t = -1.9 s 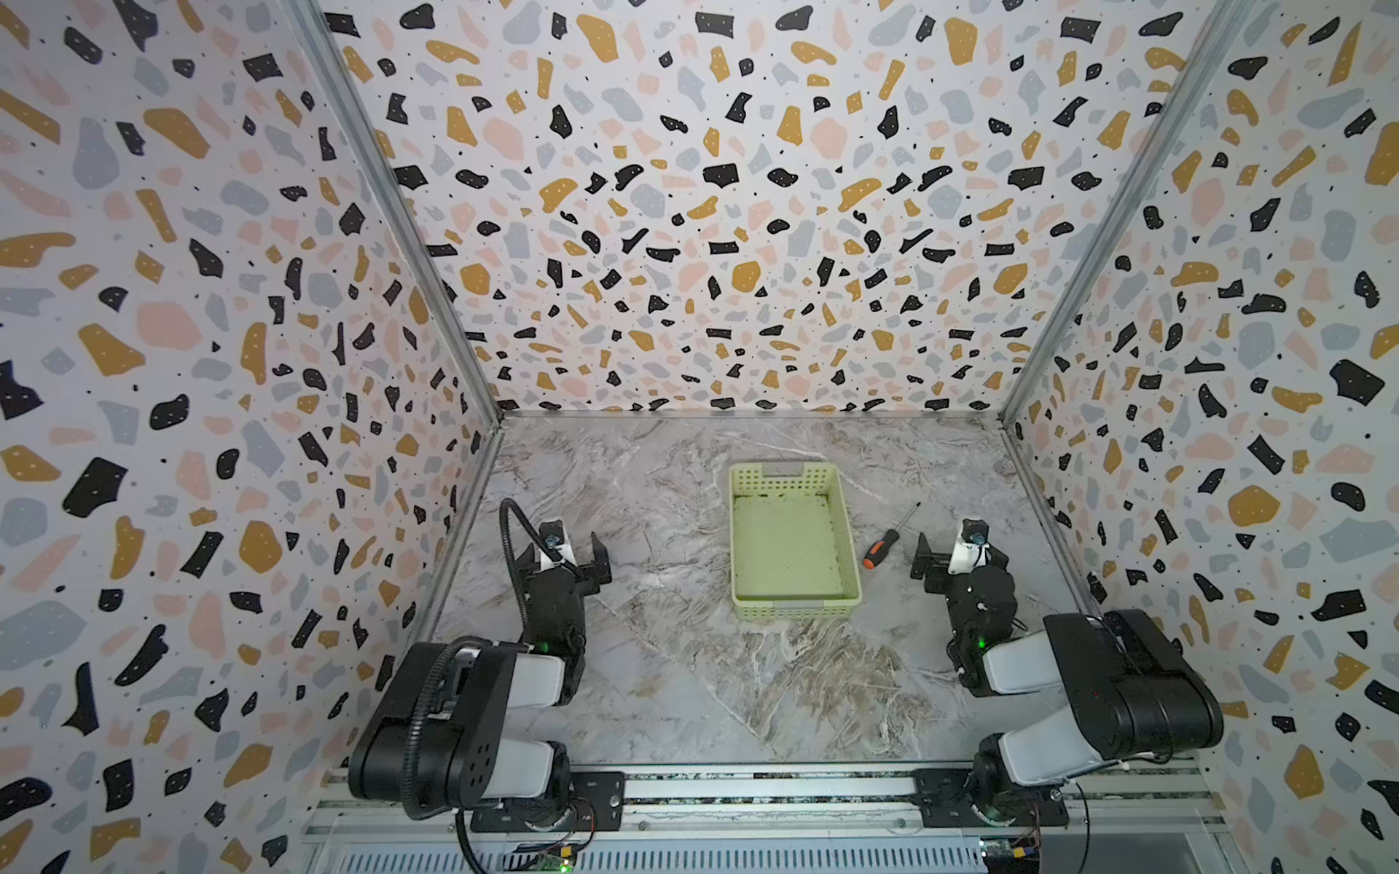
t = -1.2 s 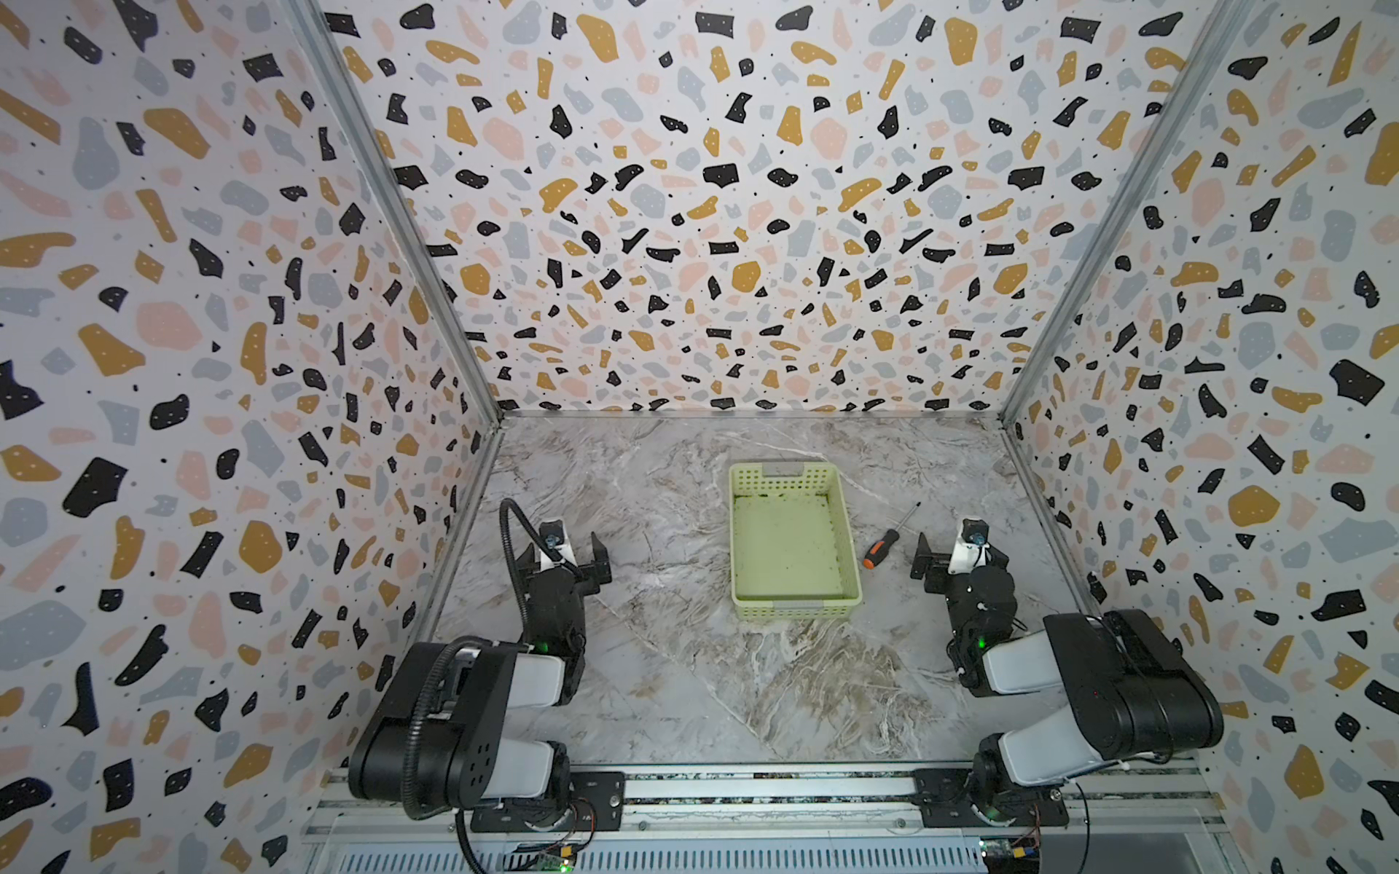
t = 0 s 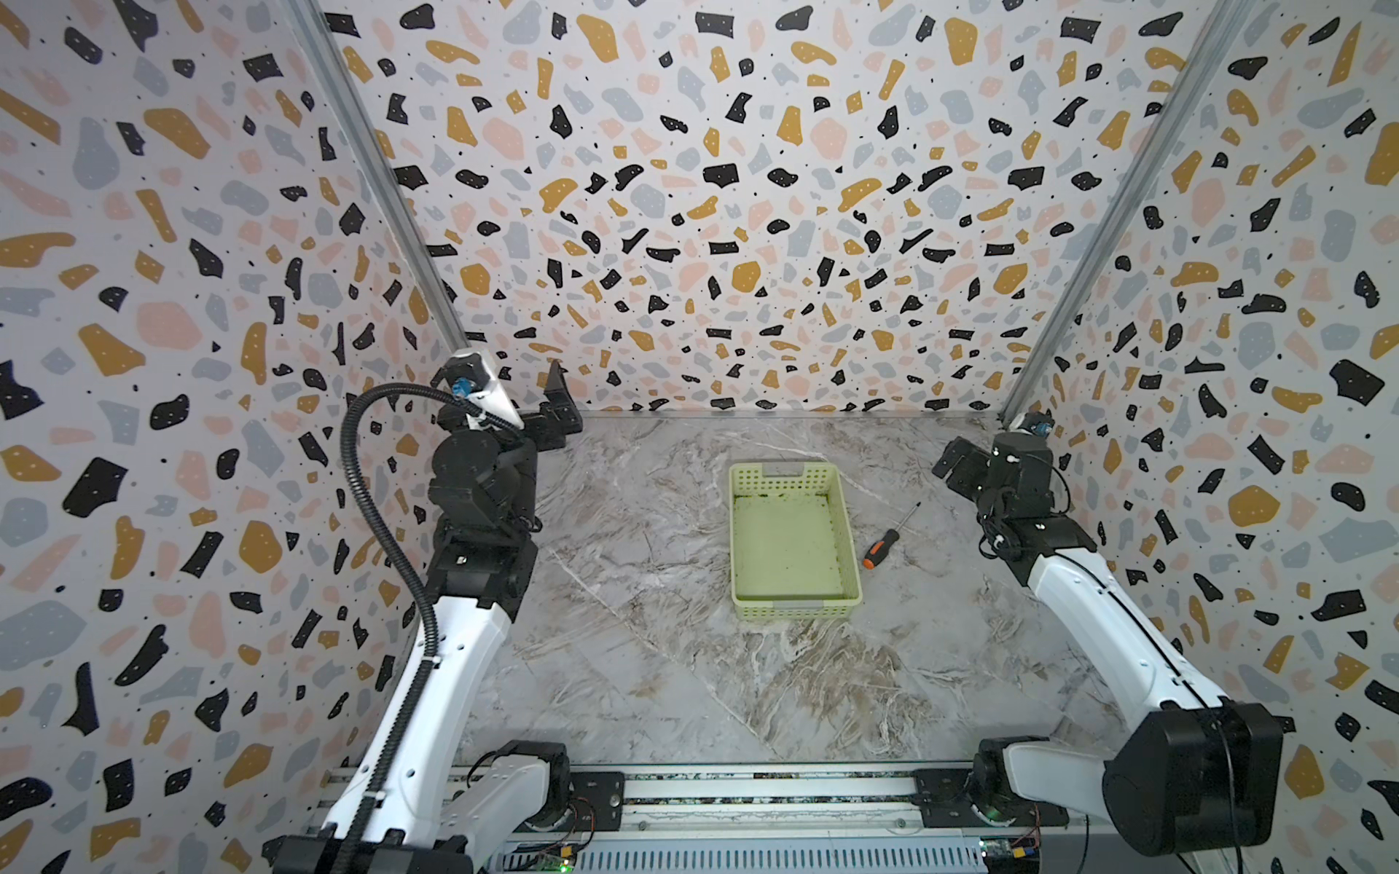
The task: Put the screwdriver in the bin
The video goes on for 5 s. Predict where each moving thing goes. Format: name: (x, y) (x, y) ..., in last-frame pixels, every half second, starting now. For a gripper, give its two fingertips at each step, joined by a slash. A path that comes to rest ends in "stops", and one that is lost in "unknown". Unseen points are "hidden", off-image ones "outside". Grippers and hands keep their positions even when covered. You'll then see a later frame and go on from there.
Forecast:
black and orange screwdriver: (888, 540) (888, 540) (886, 540) (889, 540) (903, 531) (919, 517) (894, 499) (825, 516) (794, 535) stops
left gripper: (455, 369)/(555, 361) (500, 415)/(586, 408) (518, 424)/(601, 417) (520, 426)/(603, 419) (522, 426)/(605, 420) (522, 426)/(605, 422) (522, 428)/(605, 422) (522, 428)/(605, 422) (522, 428)/(604, 422) (528, 442)/(607, 437) (531, 445)/(608, 441)
right gripper: (938, 461)/(988, 479) (881, 527)/(915, 544) (863, 541)/(892, 557) (870, 545)/(890, 555) (885, 536)/(904, 545) (899, 521)/(921, 530) (873, 506)/(895, 513) (811, 527)/(833, 529) (785, 550)/(807, 548) stops

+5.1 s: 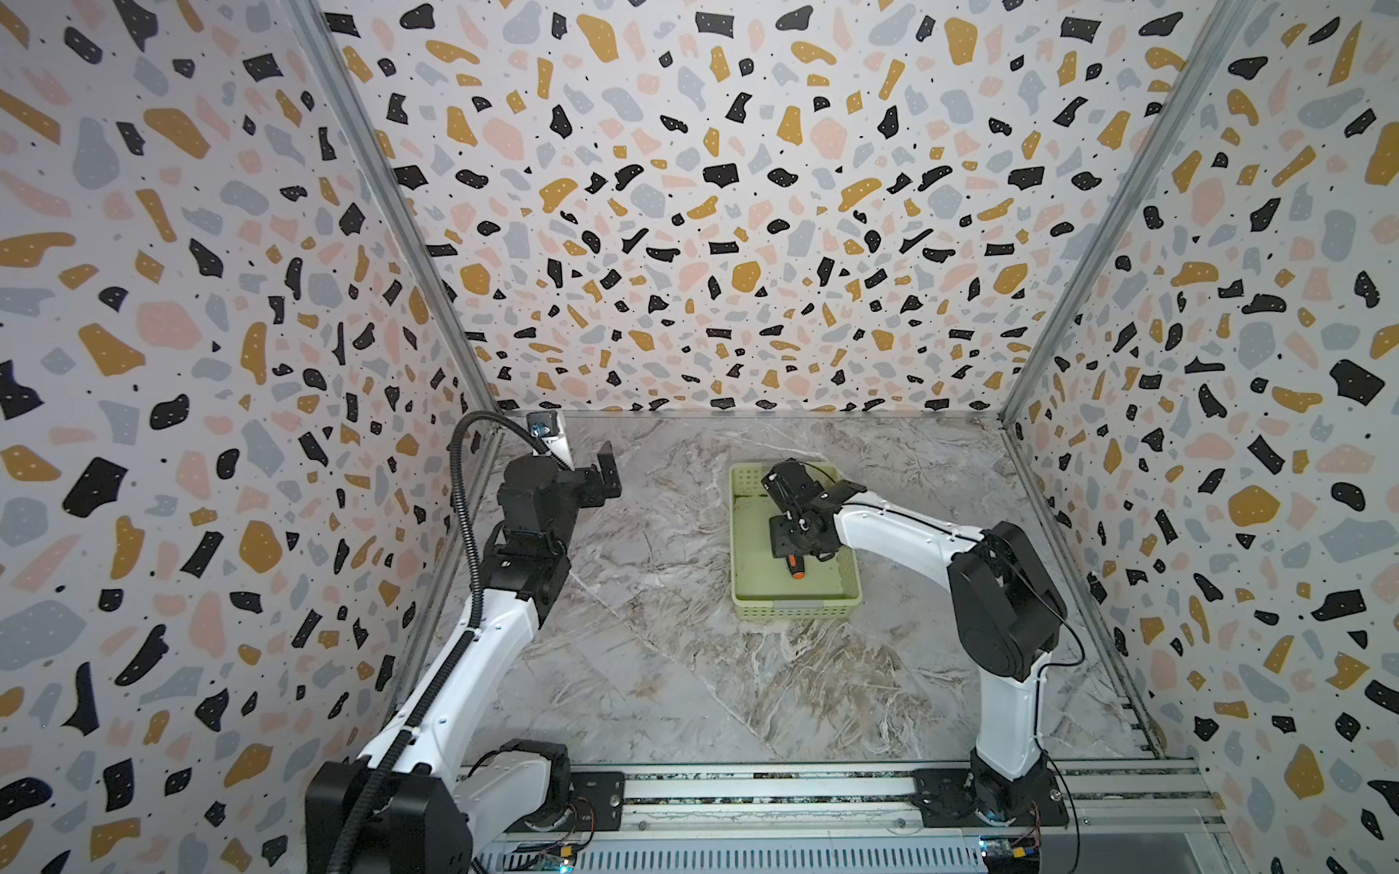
left gripper: (531, 446)/(608, 441) (536, 461)/(610, 457) (533, 459)/(608, 450) (531, 461)/(606, 452) (539, 481)/(614, 477) (542, 491)/(612, 487) (526, 522)/(596, 509) (528, 530)/(595, 517) (528, 534)/(595, 523) stops
right gripper: (776, 551)/(818, 548) (815, 468)/(855, 465) (866, 481)/(918, 481) (878, 481)/(934, 483) (887, 503)/(950, 505) (912, 515)/(981, 521) (917, 525)/(989, 533) (914, 524)/(986, 534) (913, 524)/(984, 534) (910, 535)/(980, 541) (906, 537)/(975, 542)

